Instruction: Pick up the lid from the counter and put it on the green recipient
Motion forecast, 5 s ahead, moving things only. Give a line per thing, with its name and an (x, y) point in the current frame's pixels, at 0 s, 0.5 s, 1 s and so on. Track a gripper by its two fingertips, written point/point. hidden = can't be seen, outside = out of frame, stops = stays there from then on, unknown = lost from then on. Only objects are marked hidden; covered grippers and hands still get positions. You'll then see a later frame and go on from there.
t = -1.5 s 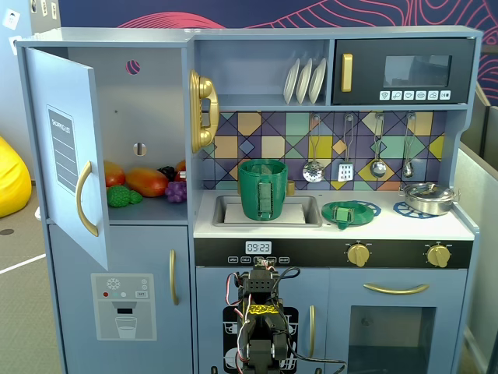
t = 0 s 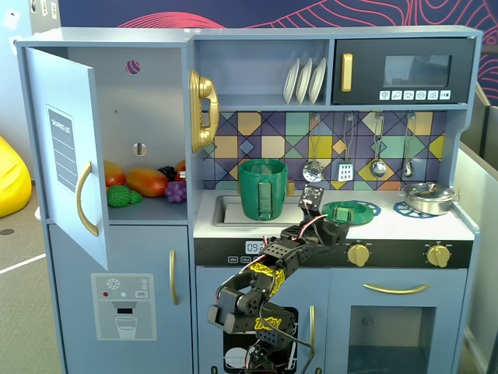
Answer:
green lid: (348, 213) (348, 213) (348, 213) (348, 213) (344, 201) (321, 170) (294, 150) (281, 157) (268, 163) (264, 166) (264, 167)
black robot gripper: (324, 227)/(348, 226) (332, 217)/(358, 217) (336, 214)/(360, 215) (337, 216)/(357, 218) (335, 203)/(349, 204) (314, 172)/(328, 174) (289, 154)/(304, 155) (277, 159)/(293, 160) (264, 164)/(281, 165) (260, 167)/(279, 167) (258, 166)/(284, 165)

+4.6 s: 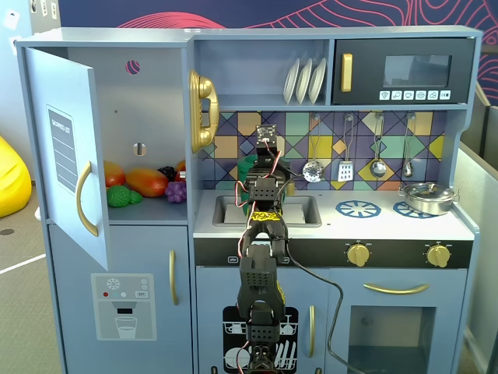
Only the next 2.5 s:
black robot gripper: (260, 167)/(279, 168) (258, 165)/(285, 164) (254, 170)/(282, 170) (259, 236)/(275, 236) (260, 271)/(267, 271) (260, 271)/(266, 271)

